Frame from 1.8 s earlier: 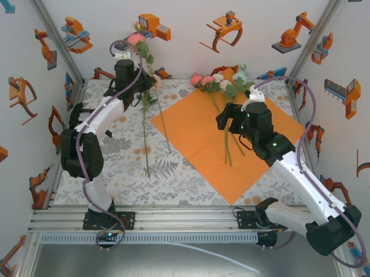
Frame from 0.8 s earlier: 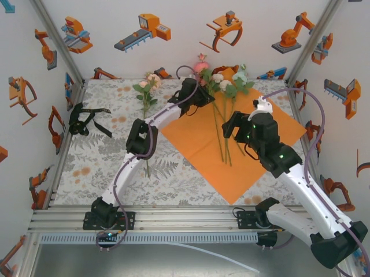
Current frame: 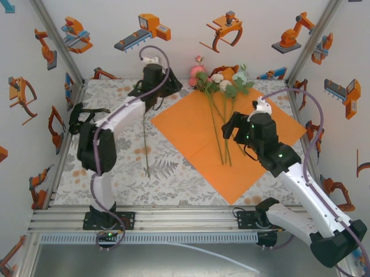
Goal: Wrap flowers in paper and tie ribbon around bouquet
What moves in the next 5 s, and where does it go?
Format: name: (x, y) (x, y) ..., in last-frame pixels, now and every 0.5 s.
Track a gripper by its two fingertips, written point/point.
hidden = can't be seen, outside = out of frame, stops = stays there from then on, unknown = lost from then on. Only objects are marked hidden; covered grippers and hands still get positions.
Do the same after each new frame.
pink rose with bud: (208, 103) (208, 103) (208, 103) (208, 103) (208, 103) (208, 103) (208, 103) (208, 103) (202, 104) (188, 108) (187, 108)
peach rose: (147, 114) (147, 114) (158, 100) (169, 85) (225, 93) (223, 101) (223, 102) (223, 102) (218, 105) (204, 110) (204, 110)
small pink flower: (215, 106) (215, 106) (215, 106) (215, 106) (215, 106) (215, 106) (215, 106) (215, 106) (208, 109) (194, 111) (194, 111)
white flower: (224, 111) (224, 111) (224, 111) (224, 111) (224, 111) (224, 111) (224, 111) (224, 111) (217, 113) (202, 117) (202, 117)
pale blue flower: (235, 104) (235, 104) (235, 104) (235, 104) (235, 104) (235, 104) (235, 104) (235, 104) (228, 107) (217, 111) (217, 111)
orange wrapping paper: (228, 132) (228, 132) (228, 132) (228, 132) (228, 132) (228, 132) (228, 132) (228, 132) (219, 134) (206, 138) (205, 138)
robot's left gripper: (168, 80)/(177, 77) (141, 112)/(149, 111) (144, 118)/(145, 118) (173, 91)/(173, 91) (222, 99)/(222, 99) (215, 104)/(220, 102) (196, 93)/(198, 92) (179, 116)/(179, 116) (167, 116)/(167, 116) (151, 122)/(151, 122) (149, 119)/(155, 117)
robot's right gripper: (230, 118)/(245, 122) (224, 119)/(239, 124) (224, 119)/(239, 124) (224, 118)/(239, 123) (232, 121)/(248, 127) (234, 124)/(250, 129) (261, 116)/(272, 124) (271, 134)/(271, 134) (264, 138)/(264, 138) (251, 138)/(251, 138) (247, 139)/(253, 145)

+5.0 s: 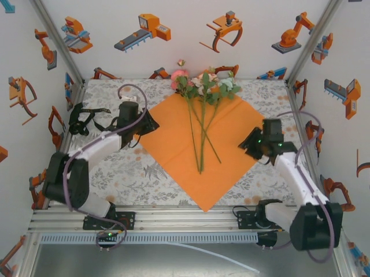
robot's left gripper: (149, 119)/(155, 117) (171, 148)/(182, 164) (156, 148)/(173, 159) (152, 165)/(168, 159) (160, 170)/(173, 162) (166, 171)/(175, 160) (170, 177)/(176, 165) (179, 171)/(179, 171) (178, 164)/(178, 164) (173, 161)/(173, 161) (168, 161)/(172, 154)
robot's right gripper: (246, 140)/(252, 146) (223, 182)/(234, 189) (217, 177)/(225, 183) (219, 174)/(222, 176) (218, 168)/(218, 168) (220, 163)/(220, 163) (220, 162)/(220, 162) (219, 161)/(224, 165) (214, 162)/(230, 156) (203, 178)/(211, 161) (205, 170)/(205, 170)

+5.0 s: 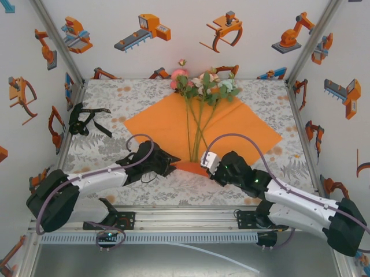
pink rose with bud: (185, 107) (187, 110) stops
robot's left gripper: (168, 161)/(172, 154) (174, 148)/(189, 164) (182, 158)/(191, 179) (189, 175)/(190, 177) (190, 160)/(190, 160) (185, 154)/(185, 154) (177, 151)/(183, 153) (172, 146)/(179, 149) (176, 154)/(180, 155) (168, 156)/(173, 157) (162, 158)/(166, 158)
robot's right gripper: (205, 170)/(205, 170) (204, 173)/(204, 173) (209, 180)/(209, 180) (212, 175)/(212, 175) (209, 163)/(220, 151) (209, 162)/(229, 156) (217, 162)/(236, 159) (215, 158)/(233, 155) (200, 155)/(216, 158) (215, 163)/(228, 170) (223, 162)/(236, 170)

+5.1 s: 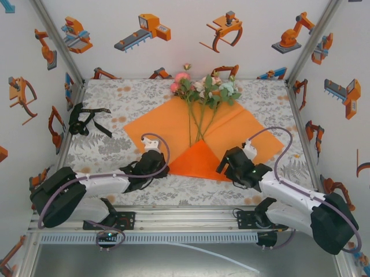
robot's left gripper: (165, 160)/(168, 160) (164, 164)/(171, 165) (178, 167)/(184, 170) (168, 169)/(175, 169) (165, 169)/(171, 169) (163, 169)/(169, 169) (162, 169)/(168, 169) (152, 167)/(165, 166) (115, 157)/(126, 147) (123, 148)/(132, 140) (131, 140)/(137, 134)
robot's right gripper: (225, 162)/(238, 169) (230, 156)/(245, 162) (215, 164)/(229, 166) (214, 163)/(229, 164) (200, 165)/(214, 167) (208, 170)/(222, 173) (232, 170)/(245, 177) (228, 159)/(242, 164) (191, 154)/(206, 152) stops

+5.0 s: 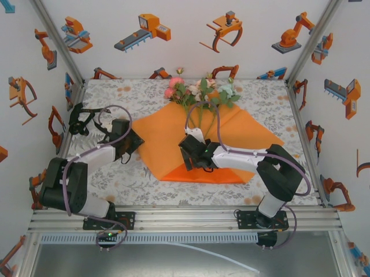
orange wrapping paper: (204, 139) (205, 139) (208, 138) (211, 138) (215, 137) (219, 137) (221, 137) (224, 137) stops
robot's left gripper: (131, 140)/(137, 134) (139, 134)/(139, 134) (144, 126)/(144, 126) (148, 122)/(148, 122) (159, 117)/(159, 117) (166, 115)/(166, 115) (178, 114)/(178, 114) (177, 110)/(189, 106) (164, 112)/(177, 112) (185, 125)/(191, 124) (186, 125)/(192, 124)
robot's right gripper: (190, 156)/(205, 151) (191, 155)/(207, 151) (189, 150)/(206, 144) (187, 158)/(202, 153) (185, 160)/(200, 154) (183, 164)/(199, 158) (178, 165)/(191, 162) (193, 164)/(193, 164) (196, 160)/(203, 160) (200, 157)/(212, 158) (183, 156)/(187, 156)

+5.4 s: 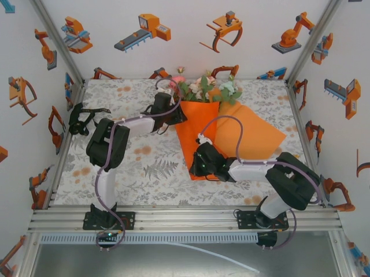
robot's left gripper: (179, 112)/(185, 111) (168, 95)/(174, 93) (161, 94)/(168, 92) (181, 127)/(187, 127) (168, 111)/(171, 110) (162, 99)/(165, 98) (187, 115)/(187, 115) (184, 112)/(185, 112) (190, 113)/(194, 112) (212, 143)/(218, 145) (214, 145)/(220, 147)
robot's right gripper: (191, 163)/(191, 163) (192, 165)/(193, 165) (189, 143)/(192, 143) (196, 148)/(199, 148) (195, 151)/(198, 151) (195, 151)/(199, 151) (186, 151)/(188, 151) (186, 162)/(189, 162) (217, 129)/(223, 132) (282, 136)/(292, 151) (275, 139)/(283, 154)

